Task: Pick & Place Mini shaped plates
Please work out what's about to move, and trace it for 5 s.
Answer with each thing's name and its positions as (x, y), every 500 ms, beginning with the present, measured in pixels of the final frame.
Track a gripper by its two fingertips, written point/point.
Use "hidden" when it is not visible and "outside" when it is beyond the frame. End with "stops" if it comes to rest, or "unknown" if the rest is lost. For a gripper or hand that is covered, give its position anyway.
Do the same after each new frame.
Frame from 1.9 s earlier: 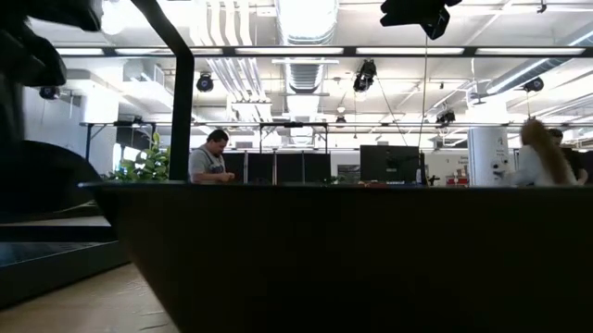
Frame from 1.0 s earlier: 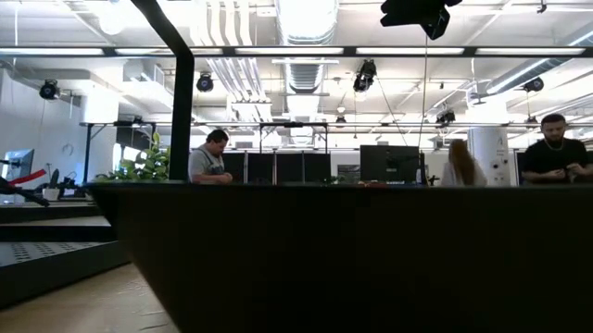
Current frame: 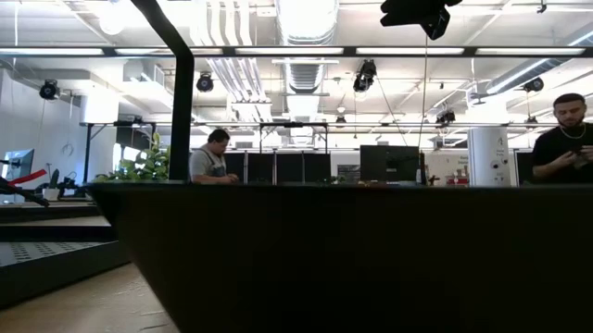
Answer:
robot's left gripper: outside outside outside outside outside (51, 21)/(35, 13) (138, 72)/(140, 70) (129, 138)/(136, 137) (146, 178)/(152, 176) (145, 203)/(151, 202) (149, 206)/(155, 204)

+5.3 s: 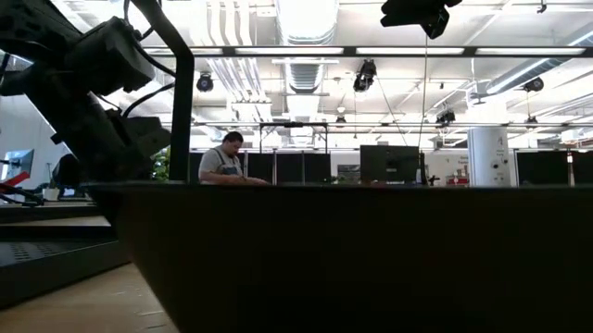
robot's left gripper: (152, 214)/(158, 213) (154, 215)/(154, 215) (144, 204)/(144, 204) (101, 179)/(101, 179) outside outside outside outside outside outside (104, 145)/(102, 139)
robot's right gripper: (382, 13)/(382, 23) (382, 13)/(382, 23) (382, 12)/(382, 23) (382, 12)/(382, 23) (382, 12)/(382, 23) (382, 11)/(381, 22) (382, 11)/(381, 22) (382, 11)/(381, 22) (382, 11)/(381, 22) (382, 11)/(381, 22) (383, 27)/(382, 36)

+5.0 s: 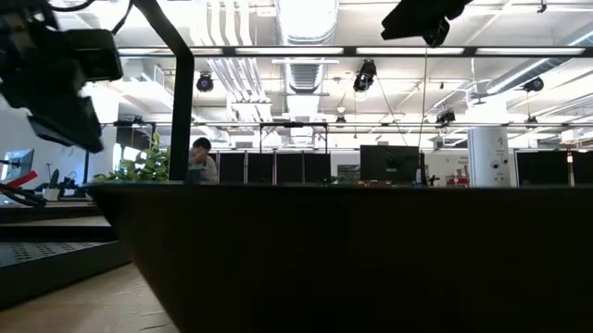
black rectangular mini plate: hidden hidden hidden hidden hidden hidden hidden hidden (214, 144) (176, 130) hidden
robot's left gripper: (104, 145)/(102, 139) (159, 148)/(161, 143) (190, 142)/(192, 138) (217, 148)/(222, 143) (234, 175)/(240, 172) (230, 192)/(237, 189) (234, 202)/(241, 200) (238, 200)/(238, 200) (229, 150)/(229, 150) (172, 113)/(172, 113) (84, 105)/(84, 105)
robot's right gripper: (383, 27)/(382, 36) (363, 66)/(364, 72) (362, 77)/(363, 83) (363, 74)/(363, 80) stops

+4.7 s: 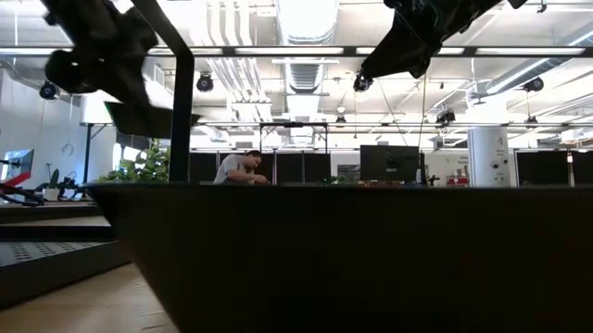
robot's left gripper: (149, 111)/(149, 111) (28, 93)/(28, 93) outside outside outside outside outside outside outside outside outside
robot's right gripper: (363, 70)/(364, 76) (363, 70)/(364, 76) (363, 67)/(364, 75) (357, 37)/(355, 49) stops

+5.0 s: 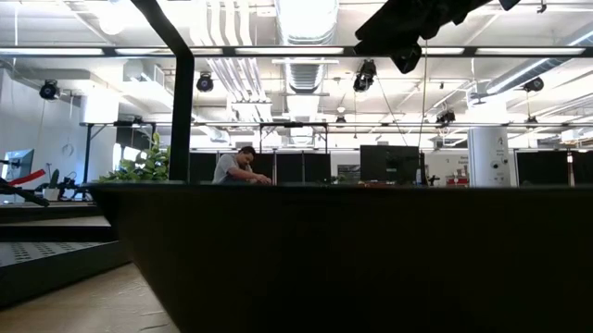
black square mini plate: hidden hidden hidden hidden hidden hidden hidden hidden hidden (349, 136) (323, 115)
robot's left gripper: outside outside (116, 40)/(113, 33) (133, 46)/(132, 40) (134, 46)/(132, 41) (134, 46)/(132, 41) (134, 46)/(132, 41) (134, 46)/(132, 40) (134, 46)/(132, 40) (136, 46)/(134, 42) (189, 47)/(191, 45)
robot's right gripper: (356, 38)/(355, 50) (371, 51)/(368, 63) (404, 110)/(406, 118) (429, 160)/(436, 164) (437, 185)/(446, 189) (439, 198)/(449, 203) (437, 207)/(446, 212) (427, 219)/(436, 222) (430, 221)/(432, 222) (379, 170)/(379, 170) (325, 104)/(325, 104)

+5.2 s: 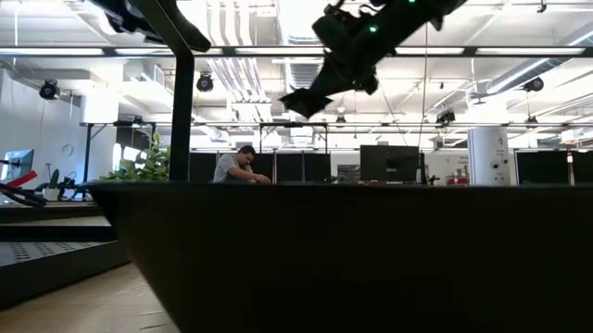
black square mini plate: (306, 102) (270, 89) (267, 81) (268, 80) (266, 79) (265, 77) (263, 76) (262, 77) (260, 80) (212, 92) (164, 104)
robot's left gripper: (205, 46)/(208, 45) (225, 57)/(229, 57) (238, 70)/(243, 69) (242, 73)/(247, 72) (241, 64)/(246, 63) (242, 69)/(246, 68) (241, 70)/(244, 70) (242, 71)/(242, 71) (241, 72)/(241, 72) (230, 71)/(230, 71) (164, 95)/(164, 95)
robot's right gripper: (307, 97)/(307, 97) (273, 83)/(273, 83) (269, 75)/(269, 75) (268, 73)/(268, 74) (268, 73)/(268, 73) (266, 69)/(266, 69) (266, 69)/(266, 69) (266, 69)/(266, 69) (262, 63)/(267, 66) (283, 47)/(289, 52) (312, 39)/(316, 45)

